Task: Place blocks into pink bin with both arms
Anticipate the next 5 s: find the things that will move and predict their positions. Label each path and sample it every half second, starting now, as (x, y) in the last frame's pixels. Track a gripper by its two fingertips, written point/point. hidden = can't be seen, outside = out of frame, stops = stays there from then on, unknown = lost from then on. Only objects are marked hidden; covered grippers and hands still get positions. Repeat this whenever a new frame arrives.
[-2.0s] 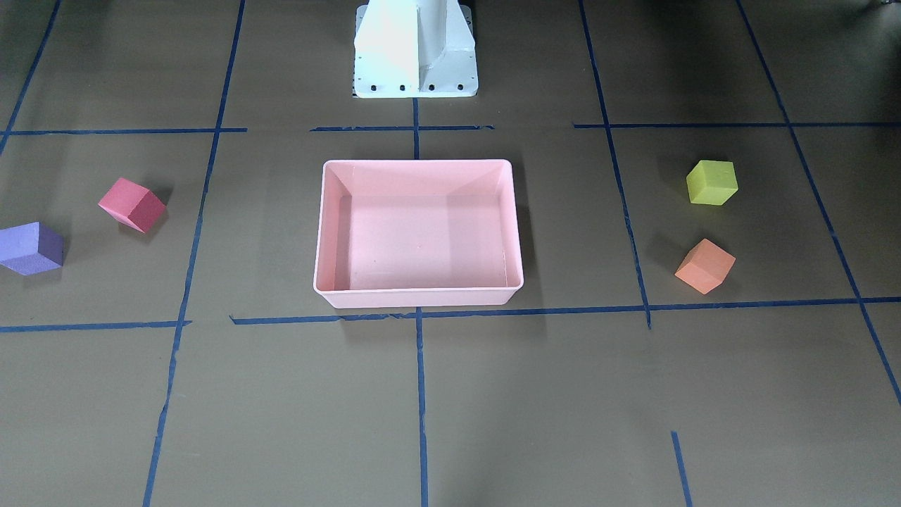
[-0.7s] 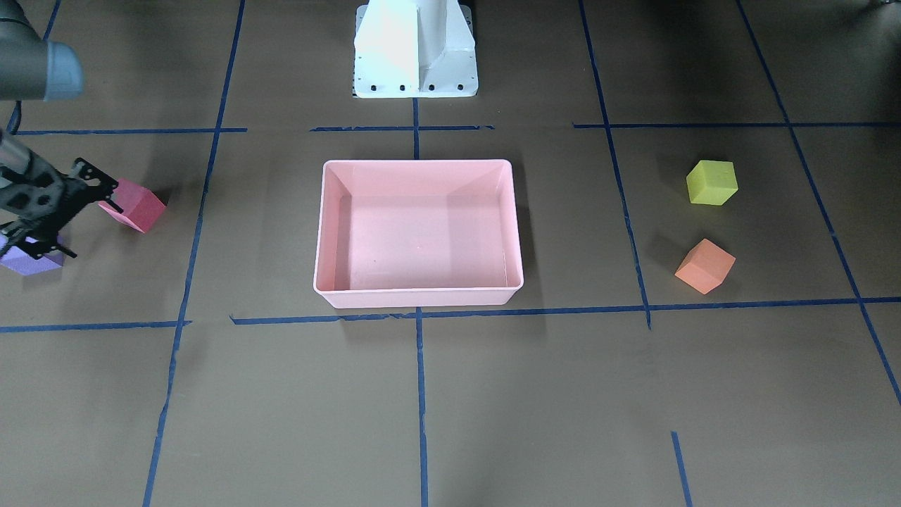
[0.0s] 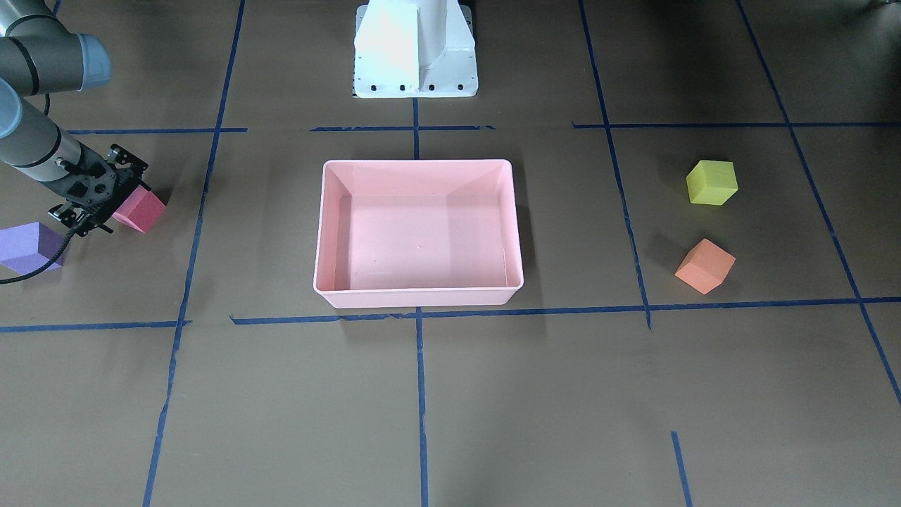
red block: (132, 206) (133, 200) (135, 199) (136, 200) (180, 197) (259, 191) (359, 179) (384, 209) (402, 243) stops
robot's right gripper: (144, 189)/(110, 227) (151, 177)/(119, 215) (149, 176)/(118, 213) (148, 181)/(123, 211) (177, 185)/(144, 212) (287, 181)/(250, 191) (384, 177)/(345, 175) (372, 177)/(316, 177) (254, 166)/(192, 180) (108, 172)/(40, 194) (49, 191)/outside

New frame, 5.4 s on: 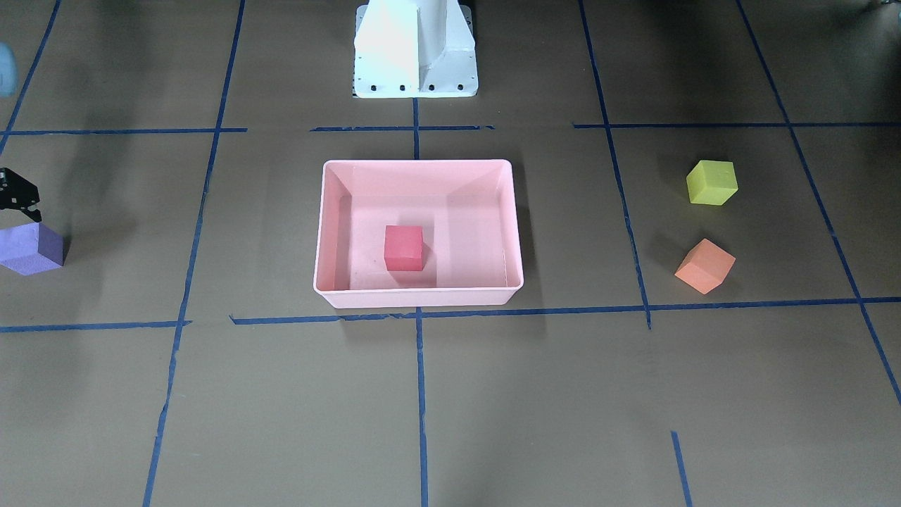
purple block: (30, 248) (30, 248) (30, 248) (99, 237) (171, 225) (250, 209) (351, 176) (359, 202) (358, 217) stops
robot's left gripper: outside outside outside outside outside outside/(874, 182) (867, 217)/(812, 197) (816, 239)/(762, 217) (775, 265)/(725, 238) (752, 275)/(705, 249) (727, 270)/(683, 246)
robot's right gripper: (37, 218)/outside (38, 224)/outside (51, 227)/outside (68, 241)/(32, 254) (146, 232)/(110, 242) (291, 193)/(254, 197) (379, 165)/(344, 165) (392, 158)/(335, 159) (365, 156)/(307, 159) (358, 157)/(300, 159) (352, 157)/(294, 159)

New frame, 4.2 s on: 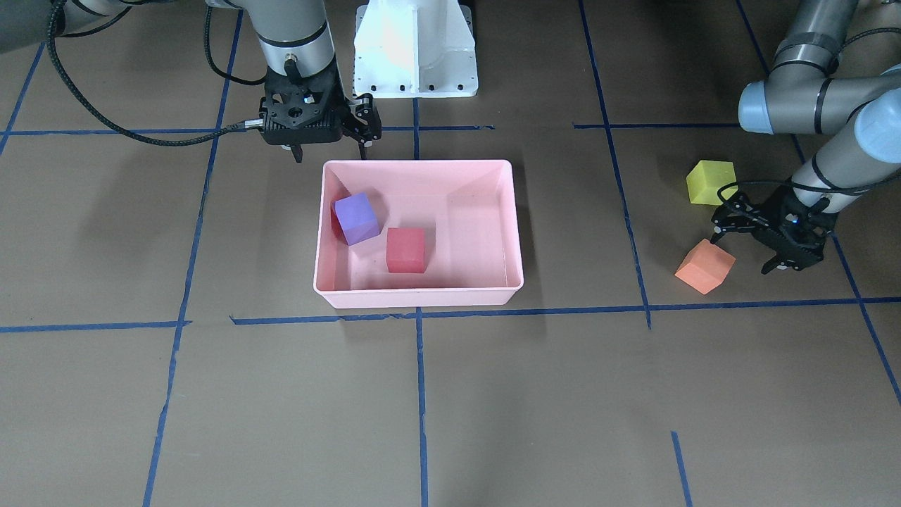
orange block: (705, 266) (699, 268) (692, 270) (683, 272) (668, 273) (597, 243) (537, 225) (487, 216) stops
robot's left gripper: (761, 273)/(713, 246) (738, 272)/(693, 247) (722, 272)/(678, 249) (701, 280)/(669, 264) (684, 279)/(651, 267) (635, 256)/(598, 248) (521, 208)/(483, 204) (549, 192)/(496, 182) (661, 189)/(610, 180) (730, 181)/(682, 175) (743, 188)/(697, 184)
robot's right gripper: (362, 157)/(303, 159) (355, 157)/(297, 159) (351, 157)/(293, 159) (344, 160)/(285, 164) (307, 168)/(246, 177) (209, 173)/(143, 190) (131, 171)/(62, 195) (115, 173)/(48, 197) (111, 174)/(44, 198) (104, 173)/(38, 195) (103, 172)/(36, 194)

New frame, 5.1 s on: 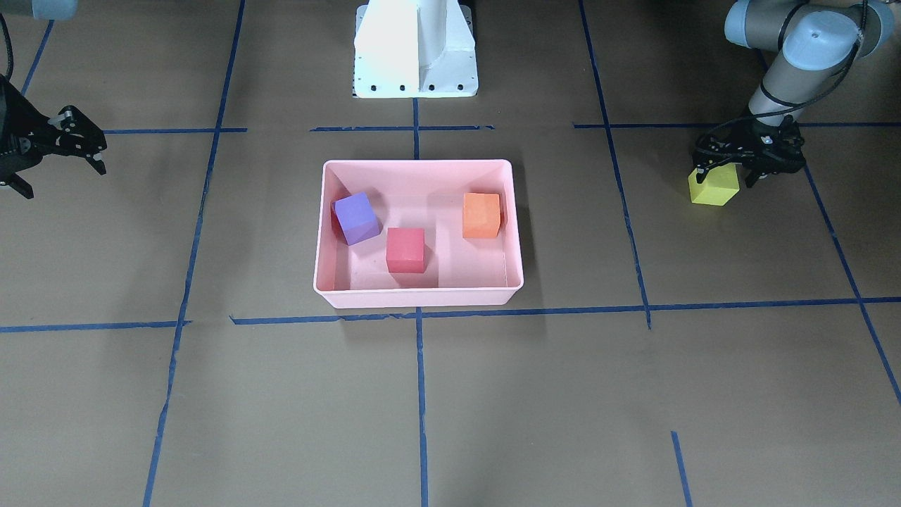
yellow block: (714, 183) (707, 178) (700, 172) (617, 171) (532, 171) (466, 175) (454, 191) (443, 207) (434, 220) stops
robot's left gripper: (742, 189)/(696, 185) (732, 197)/(695, 196) (707, 188)/(680, 184) (663, 191)/(632, 188) (555, 175)/(521, 174) (473, 186)/(431, 189) (560, 192)/(503, 187) (774, 208)/(711, 193) outside/(875, 161) outside/(897, 126) outside/(900, 129)
robot's right gripper: (102, 171)/(36, 194) (102, 171)/(36, 193) (102, 170)/(36, 193) (90, 170)/(23, 192) outside outside outside outside outside stops

